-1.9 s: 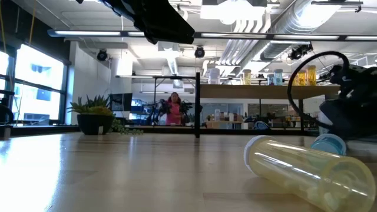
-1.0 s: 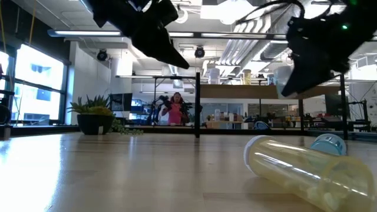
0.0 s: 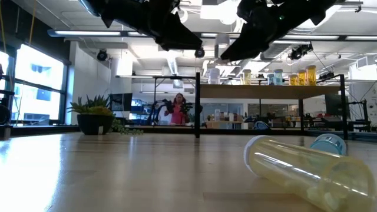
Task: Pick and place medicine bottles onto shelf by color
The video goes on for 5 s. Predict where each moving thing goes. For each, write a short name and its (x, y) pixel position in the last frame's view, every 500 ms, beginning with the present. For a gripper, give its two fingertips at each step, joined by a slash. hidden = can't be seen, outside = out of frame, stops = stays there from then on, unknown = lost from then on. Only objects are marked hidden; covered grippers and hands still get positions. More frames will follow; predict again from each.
clear pill bottle with white cap: (222, 49) (217, 51) (209, 43) (206, 36) (206, 34) (206, 35) (206, 35) (207, 38) (215, 54) (216, 66) (216, 72)
robot's left gripper: (201, 48)/(202, 45) (201, 47)/(205, 40) (204, 41)/(208, 31) (206, 36)/(210, 24) (208, 30)/(211, 22) (209, 27)/(211, 20) (208, 29)/(210, 23) (208, 30)/(212, 24) (212, 47)/(217, 43) (215, 60)/(220, 58) (213, 65)/(219, 63)
robot's right gripper: (222, 58)/(222, 61) (219, 54)/(219, 58) (209, 50)/(208, 54) (204, 42)/(203, 47) (204, 42)/(203, 47) (204, 44)/(204, 49) (209, 42)/(210, 50) (228, 33)/(231, 39) (240, 21)/(244, 25) stops

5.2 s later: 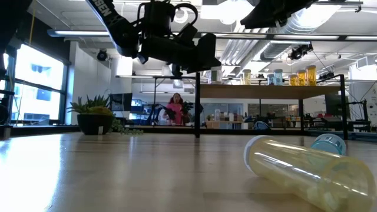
robot's left gripper: (213, 65)/(219, 63) (212, 67)/(218, 65) (212, 67)/(218, 65) (210, 68)/(220, 64) (208, 59)/(218, 56) (196, 44)/(205, 43) (181, 36)/(187, 33) (168, 52)/(173, 44) (166, 47)/(168, 35) (154, 53)/(157, 44) (154, 52)/(156, 43)
robot's right gripper: (241, 23)/(245, 28) (241, 24)/(245, 28) (241, 25)/(245, 29) (241, 25)/(245, 29) (242, 26)/(246, 30) (244, 30)/(248, 34) (246, 34)/(249, 38) (248, 27)/(249, 37) (256, 1)/(252, 20) outside outside/(263, 9)

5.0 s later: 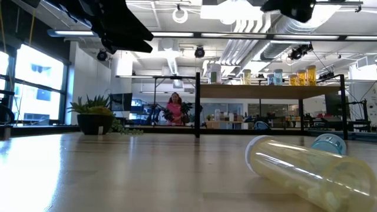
blue pill bottle: (329, 148) (329, 148) (329, 148) (332, 149) (340, 150) (347, 151) (347, 151) hidden hidden hidden hidden
robot's left gripper: (154, 52)/(156, 43) (154, 52)/(156, 43) (155, 51)/(156, 43) (155, 51)/(155, 44) (155, 50)/(155, 45) (156, 50)/(155, 45) (156, 50)/(154, 45) (155, 43)/(145, 30) (159, 20)/outside outside outside
robot's right gripper: outside/(263, 9) (287, 25)/(307, 53) (297, 78)/(334, 102) (309, 122)/(358, 143) (311, 148)/(365, 167) (333, 157)/outside (341, 160)/(359, 166) (251, 94)/(260, 102) outside/(193, 6) outside outside

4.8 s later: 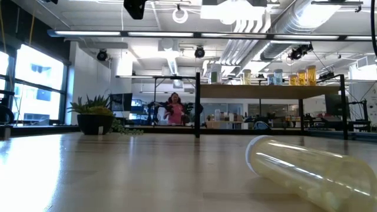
blue pill bottle: hidden hidden hidden (167, 8) (161, 42) (159, 55) (170, 53) (172, 50) (174, 47) stops
robot's left gripper: outside outside outside (176, 2)/outside (169, 47)/(169, 46) (168, 59)/(167, 58) (179, 55)/(179, 54) (181, 49)/(181, 48) stops
robot's right gripper: outside outside outside outside/(177, 7) (180, 21)/(189, 29) (166, 23)/(172, 31) (165, 25)/(171, 34) (171, 32)/(177, 40) (172, 33)/(177, 40) stops

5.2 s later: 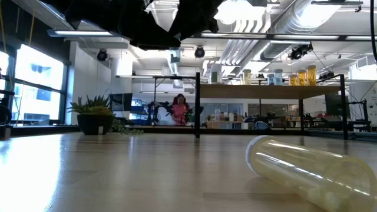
blue pill bottle: (175, 47) (196, 39) (217, 31) (238, 23) (257, 39) (275, 55) (285, 67) (283, 71) (283, 72) stops
robot's right gripper: (173, 35)/(176, 39) (180, 25)/(183, 29) (197, 14)/(200, 17) (235, 16)/(238, 17) (270, 37)/(273, 39) (288, 51)/(293, 53) (278, 62)/(283, 64) (279, 65)/(284, 67) (279, 67)/(285, 68) (278, 69)/(284, 70) (280, 69)/(287, 70)

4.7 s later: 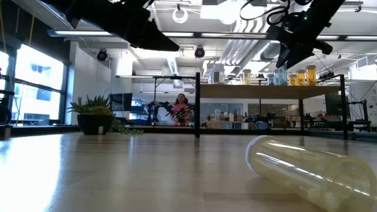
robot's left gripper: (177, 50)/(180, 51) (177, 50)/(180, 51) (177, 50)/(180, 51) (177, 50)/(180, 51) (177, 50)/(180, 51) (173, 60)/(176, 61) (164, 54)/(162, 53) (137, 51)/(133, 47) (129, 68)/(123, 61) stops
robot's right gripper: (278, 68)/(283, 69) (280, 69)/(287, 71) (280, 69)/(289, 71) (280, 68)/(289, 70) (280, 56)/(288, 59) (262, 42)/(269, 50) (237, 9)/(241, 23) outside outside outside/(256, 19) (253, 48)/(277, 63)

